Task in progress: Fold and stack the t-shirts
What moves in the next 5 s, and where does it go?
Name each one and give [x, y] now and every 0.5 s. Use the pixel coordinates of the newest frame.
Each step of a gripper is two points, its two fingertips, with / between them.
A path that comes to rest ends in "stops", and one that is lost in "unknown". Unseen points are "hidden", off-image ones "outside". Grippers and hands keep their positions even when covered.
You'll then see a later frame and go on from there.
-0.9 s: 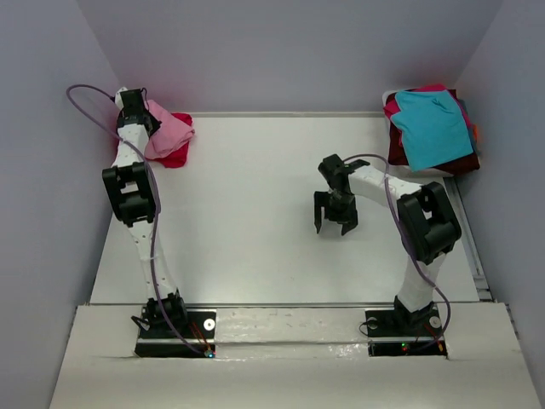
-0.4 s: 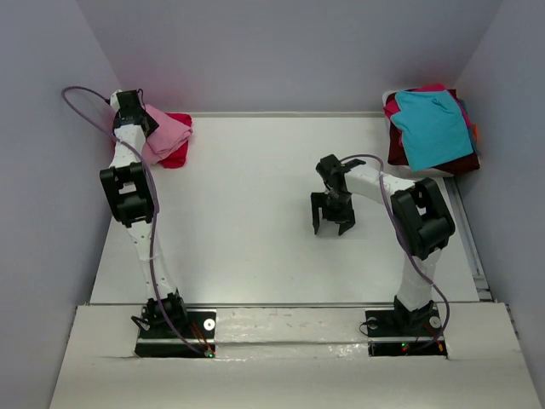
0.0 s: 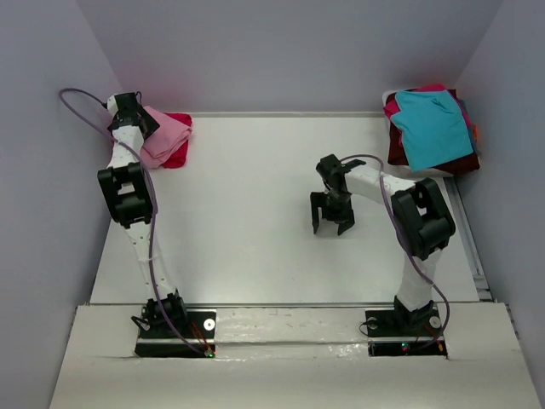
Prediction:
robot's left gripper: [135, 144]/[150, 130] [124, 140]/[142, 126] [134, 122]/[153, 109] [153, 148]/[169, 136] [128, 138]/[146, 124] [122, 132]/[139, 118] [123, 155]/[139, 142] [126, 167]/[140, 153] [118, 156]/[134, 140] [147, 126]/[168, 110] [218, 166]/[242, 160]
robot's right gripper: [315, 233]/[337, 234] [314, 234]/[336, 236] [312, 234]/[334, 236] [312, 232]/[334, 235] [312, 232]/[334, 235] [314, 237]/[336, 240] [316, 241]/[338, 244] [315, 243]/[337, 246] [312, 225]/[335, 228] [306, 187]/[332, 190] [302, 179]/[328, 183]

